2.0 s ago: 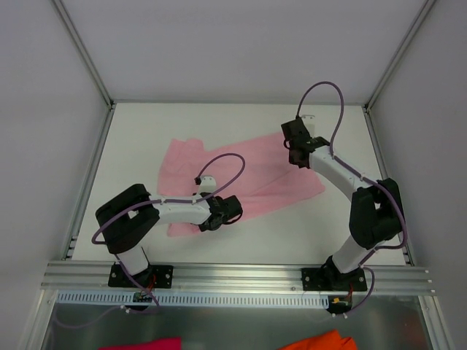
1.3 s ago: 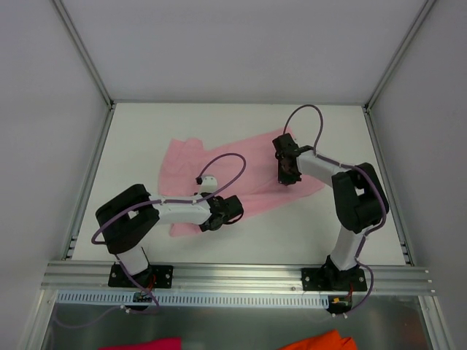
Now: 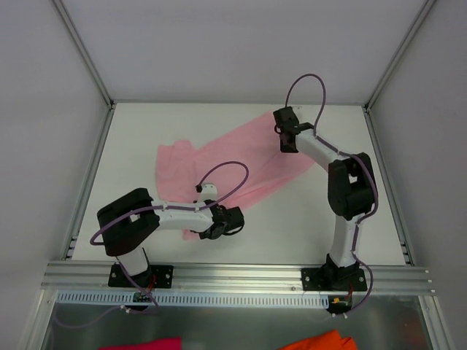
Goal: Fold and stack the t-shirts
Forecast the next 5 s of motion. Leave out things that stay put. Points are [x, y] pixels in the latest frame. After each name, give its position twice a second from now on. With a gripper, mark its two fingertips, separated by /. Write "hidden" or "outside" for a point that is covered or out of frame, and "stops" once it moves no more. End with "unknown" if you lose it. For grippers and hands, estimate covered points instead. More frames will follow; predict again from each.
pink t-shirt: [231, 169] [231, 162] [233, 156] [233, 155] [233, 155] [233, 155] [233, 157] [231, 162] stops
robot's left gripper: [193, 220]/[194, 220] [186, 209]/[187, 209] [180, 193]/[181, 193] [171, 174]/[171, 174] [179, 144]/[186, 141] [192, 162]/[199, 160] [187, 164]/[194, 162] [186, 161]/[193, 160] [197, 162]/[202, 161] [210, 158]/[210, 157] [204, 155]/[204, 155]
robot's right gripper: [293, 150]/[293, 150] [309, 136]/[309, 136] [311, 140]/[311, 140] [295, 153]/[295, 153] [277, 169]/[277, 169] [271, 171]/[271, 171] [268, 177]/[268, 177] [253, 207]/[253, 207] [263, 176]/[263, 176] [264, 143]/[264, 143] [263, 155]/[263, 155]

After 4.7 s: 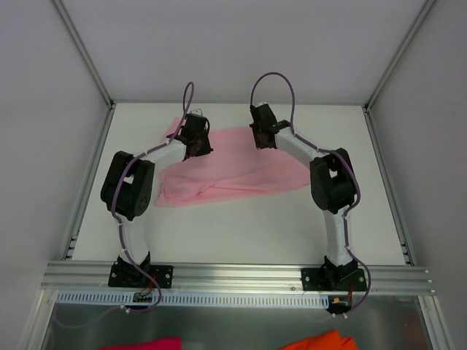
pink t-shirt: [231, 162] [233, 168] [235, 179] [239, 192] stops
robot's left gripper: [208, 150]/[209, 150] [203, 156]/[204, 156] [201, 170]/[202, 170] [204, 186]/[205, 186] [210, 166]/[210, 166] [201, 160]/[201, 160] [205, 153]/[205, 152] [201, 152]/[204, 151] [204, 143]/[207, 142] [207, 157]/[211, 156] [208, 157]/[211, 156]
robot's right gripper: [263, 144]/[263, 144] [265, 160]/[265, 160] [272, 179]/[272, 179] [279, 192]/[279, 192] [283, 165]/[283, 165] [285, 175]/[298, 173] [290, 185]/[302, 185] [289, 193]/[300, 191] [273, 198]/[283, 195] [254, 206]/[261, 203] [234, 211]/[240, 207]

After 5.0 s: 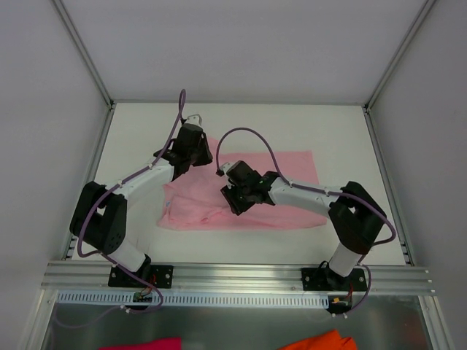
robot's left gripper: [208, 157]/[212, 156] [206, 159]/[210, 159] [206, 159]/[209, 159] [205, 160]/[209, 159] [205, 159]/[209, 159] [204, 158]/[208, 158] [201, 157]/[204, 156] [198, 154]/[202, 153] [201, 160]/[205, 160] stops
robot's right gripper: [233, 211]/[239, 207] [228, 214]/[233, 209] [229, 210]/[229, 210] [226, 203]/[229, 200] [221, 208]/[226, 202] [217, 206]/[220, 201] [217, 197]/[217, 197] [214, 192]/[221, 180] [265, 165]/[274, 160] [292, 180]/[303, 178] [302, 185]/[313, 185]

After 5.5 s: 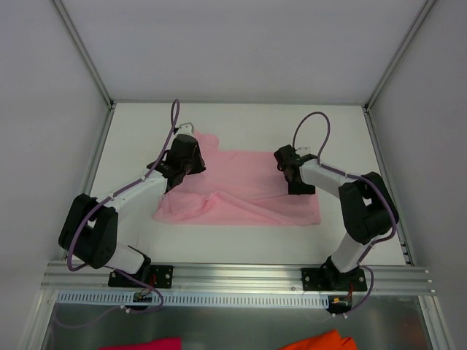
robot's left gripper: [200, 163]/[204, 163] [200, 163]/[204, 162] [200, 163]/[204, 162] [200, 163]/[203, 162] [200, 163]/[203, 163] [200, 164]/[203, 163] [200, 164]/[203, 164] [206, 152]/[209, 151] [198, 128]/[206, 124] [194, 131]/[202, 127] [186, 132]/[194, 128]
robot's right gripper: [300, 193]/[311, 192] [304, 193]/[304, 193] [306, 188]/[316, 188] [304, 191]/[315, 191] [306, 192]/[306, 192] [315, 186]/[315, 186] [314, 181]/[324, 182] [296, 154]/[302, 154] [287, 141]/[308, 145] [279, 138]/[299, 141] [280, 134]/[299, 137]

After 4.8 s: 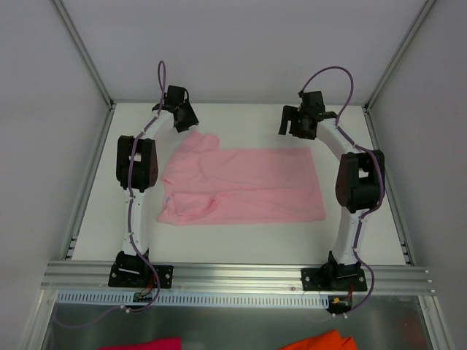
robot's left gripper: [188, 128]/[196, 124] [188, 133]/[193, 130] [191, 132]/[198, 128] [195, 132]/[196, 132] [197, 133]/[197, 133] [197, 134]/[197, 133] [197, 134]/[197, 133] [196, 140]/[197, 139] [193, 134]/[193, 133] [190, 145]/[191, 145] [184, 145]/[184, 145]
robot's right gripper: [280, 133]/[299, 136] [280, 134]/[300, 137] [281, 135]/[300, 138] [290, 135]/[310, 139] [298, 143]/[317, 148] [306, 147]/[317, 150] [309, 149]/[310, 149] [310, 150]/[310, 150] [310, 148]/[310, 148] [318, 145]/[318, 145] [320, 148]/[320, 148]

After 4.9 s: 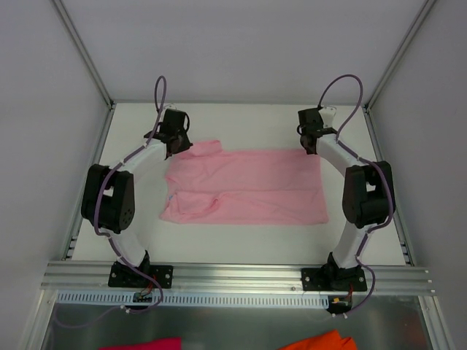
pink t-shirt: [244, 185] [244, 188] [244, 191] [244, 193] stops
robot's left gripper: [185, 146]/[186, 145] [181, 150]/[182, 150] [180, 153]/[181, 152] [177, 161]/[178, 161] [177, 165]/[178, 165] [177, 172]/[177, 172] [175, 174]/[175, 174] [169, 177]/[181, 172] [192, 174]/[199, 173] [206, 181]/[212, 181] [208, 190]/[213, 190]
robot's right gripper: [321, 147]/[321, 147] [323, 155]/[323, 155] [325, 161]/[325, 161] [327, 167]/[327, 167] [320, 183]/[320, 183] [319, 187]/[331, 190] [318, 177]/[334, 181] [315, 178]/[329, 181] stops

